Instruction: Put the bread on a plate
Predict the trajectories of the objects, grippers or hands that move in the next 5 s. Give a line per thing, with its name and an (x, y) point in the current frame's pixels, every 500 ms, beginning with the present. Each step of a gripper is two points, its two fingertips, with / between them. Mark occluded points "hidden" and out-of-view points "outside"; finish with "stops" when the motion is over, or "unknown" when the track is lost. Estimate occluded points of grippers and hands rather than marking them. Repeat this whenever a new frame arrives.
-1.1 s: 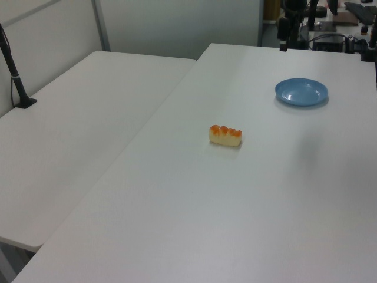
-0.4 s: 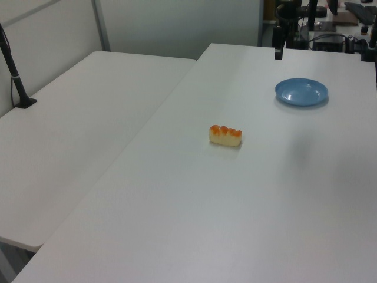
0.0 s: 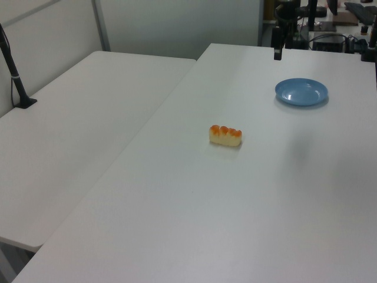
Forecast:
bread loaf: (226, 136) (226, 136) (226, 136) (226, 136) (226, 136) (226, 136) (225, 136) (224, 131) (238, 106) (267, 88) (288, 86)
gripper: (287, 50)/(278, 61) (287, 50)/(277, 60) (285, 53)/(275, 64) (272, 66)/(262, 77) (245, 87)/(235, 99) (233, 119)/(222, 133) (232, 129)/(223, 143) (229, 136)/(225, 142) (241, 105)/(238, 109) (277, 89)/(275, 93) (292, 87)/(290, 91)

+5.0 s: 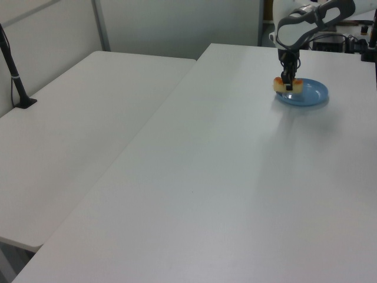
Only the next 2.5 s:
gripper: (292, 87)/(290, 91) (296, 87)/(292, 97) (301, 74)/(294, 86) (293, 59)/(283, 68) (289, 42)/(279, 52) (285, 43)/(272, 54)

